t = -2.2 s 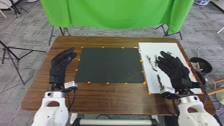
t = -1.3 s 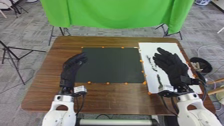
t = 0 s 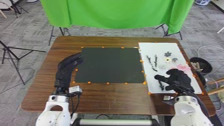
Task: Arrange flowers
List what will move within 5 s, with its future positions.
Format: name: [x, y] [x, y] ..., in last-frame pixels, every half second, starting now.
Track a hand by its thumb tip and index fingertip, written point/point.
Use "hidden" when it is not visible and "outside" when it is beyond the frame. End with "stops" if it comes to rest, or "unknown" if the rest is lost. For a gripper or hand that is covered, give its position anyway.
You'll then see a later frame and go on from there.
single leafy green stem: [160, 83] [160, 83] [160, 83] [161, 83] [162, 83] [162, 82] [162, 81] [159, 78] [145, 67] [129, 53] [107, 58]
left robot hand: [84, 59]/[82, 53] [84, 61]/[82, 55] [84, 62]/[82, 56] [84, 63]/[82, 57] [85, 63]/[83, 57] [85, 63]/[83, 57] [85, 63]/[83, 57] [81, 62]/[79, 56] [68, 60]/[66, 53] [63, 54]/[61, 48] [62, 60]/[59, 54]
right robot hand: [155, 77]/[167, 72] [155, 81]/[166, 78] [155, 85]/[165, 83] [157, 85]/[164, 83] [160, 86]/[163, 83] [159, 85]/[163, 83] [160, 84]/[163, 82] [158, 80]/[161, 78] [143, 68]/[147, 66] [128, 54]/[131, 52] [107, 59]/[111, 56]

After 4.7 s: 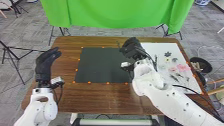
single leafy green stem: [120, 48] [98, 64] [95, 72] [93, 74] stops
left robot hand: [61, 53]/[58, 47] [62, 64]/[59, 59] [65, 67]/[62, 61] [69, 66]/[66, 61] [72, 65]/[69, 59] [72, 65]/[70, 59] [70, 65]/[67, 59] [64, 65]/[61, 59] [63, 66]/[61, 60] stops
right robot hand: [119, 50]/[123, 48] [99, 65]/[102, 62] [94, 72]/[97, 70] [93, 74]/[96, 71] [92, 74]/[95, 72] [90, 72]/[96, 70] [90, 70]/[98, 63] [121, 48]/[128, 41] [163, 64]/[173, 49] [174, 73]/[188, 65] [177, 80]/[189, 74]

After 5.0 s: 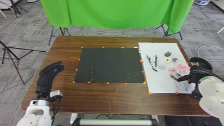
three-branched green sprig: [181, 81] [182, 81] [177, 73] [155, 65] [135, 66] [117, 70] [112, 73] [110, 73] [108, 74] stops
left robot hand: [64, 67]/[62, 61] [64, 67]/[62, 62] [64, 67]/[62, 62] [63, 67]/[61, 61] [64, 67]/[62, 61] [65, 67]/[63, 61] [66, 67]/[64, 61] [67, 67]/[65, 62] [68, 68]/[66, 62] stops
right robot hand: [177, 80]/[189, 74] [181, 82]/[188, 78] [179, 75]/[185, 74] [158, 67]/[163, 65] [137, 68]/[142, 67] [118, 70]/[122, 72] [111, 76]/[115, 76] [109, 72]/[112, 75] [106, 73]/[110, 76] stops

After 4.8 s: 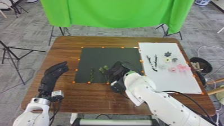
right robot hand: [105, 72]/[110, 75] [105, 72]/[111, 75] [104, 72]/[112, 74] [103, 71]/[112, 73] [105, 72]/[114, 74] [106, 73]/[114, 74] [103, 75]/[111, 73] [97, 76]/[107, 71] [103, 76]/[112, 71] [105, 76]/[114, 70] [106, 76]/[115, 70]

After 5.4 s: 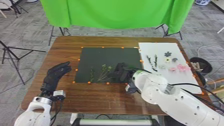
three-branched green sprig: [105, 73] [108, 72] [110, 70] stops
left robot hand: [71, 67]/[70, 62] [71, 67]/[70, 62] [72, 67]/[71, 62] [72, 67]/[71, 62] [72, 67]/[71, 62] [72, 67]/[71, 62] [72, 67]/[71, 61] [66, 64]/[64, 59] [57, 62]/[52, 55] [58, 63]/[53, 56] [58, 63]/[54, 56]
right robot hand: [107, 76]/[115, 70] [111, 72]/[119, 67] [114, 70]/[122, 65] [113, 71]/[122, 66] [111, 73]/[120, 66] [113, 69]/[122, 62] [127, 55]/[135, 47] [139, 60]/[148, 52] [144, 65]/[151, 59] [150, 65]/[155, 63] [146, 65]/[152, 64]

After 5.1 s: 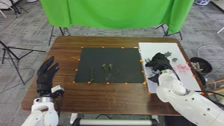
forked leafy green sprig: [151, 65] [144, 58] [132, 56] [127, 61] [129, 65] [129, 67] [125, 73] [126, 73] [127, 73] stops
right robot hand: [145, 65]/[151, 64] [139, 55]/[145, 55] [128, 53]/[134, 53] [124, 58]/[130, 58] [127, 61]/[133, 62] [125, 65]/[131, 64] [120, 71]/[125, 69] [121, 71]/[127, 70] [121, 71]/[127, 68] [121, 70]/[127, 67] [121, 68]/[128, 65]

